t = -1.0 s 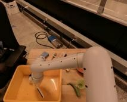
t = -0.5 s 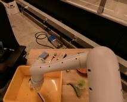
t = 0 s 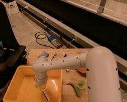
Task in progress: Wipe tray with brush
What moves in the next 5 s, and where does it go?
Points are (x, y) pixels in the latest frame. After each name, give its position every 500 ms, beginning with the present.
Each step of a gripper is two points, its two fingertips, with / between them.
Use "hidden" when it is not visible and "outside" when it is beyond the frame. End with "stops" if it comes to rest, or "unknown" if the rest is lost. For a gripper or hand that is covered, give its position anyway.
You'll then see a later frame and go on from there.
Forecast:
wooden brush with black bristles: (45, 94) (42, 91) (44, 91) (46, 91) (45, 91) (42, 94) (44, 95) (43, 91) (38, 93) (43, 96) (46, 92)
robot's right gripper: (42, 91)/(42, 91) (40, 87)/(39, 88) (36, 90)/(35, 90) (43, 91)/(42, 91) (42, 86)/(41, 87) (38, 89)/(37, 89) (42, 92)/(41, 93) (42, 87)/(41, 87) (36, 90)/(35, 91) (41, 93)/(40, 93) (45, 88)/(44, 88)

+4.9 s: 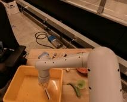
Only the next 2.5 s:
wooden brush with black bristles: (47, 93) (43, 89) (45, 89) (46, 88) (45, 88) (42, 89)
robot's right gripper: (45, 89)/(44, 89) (41, 86)/(41, 86) (39, 88)/(38, 88) (45, 87)/(44, 88) (42, 84)/(41, 84) (37, 86)/(36, 86)

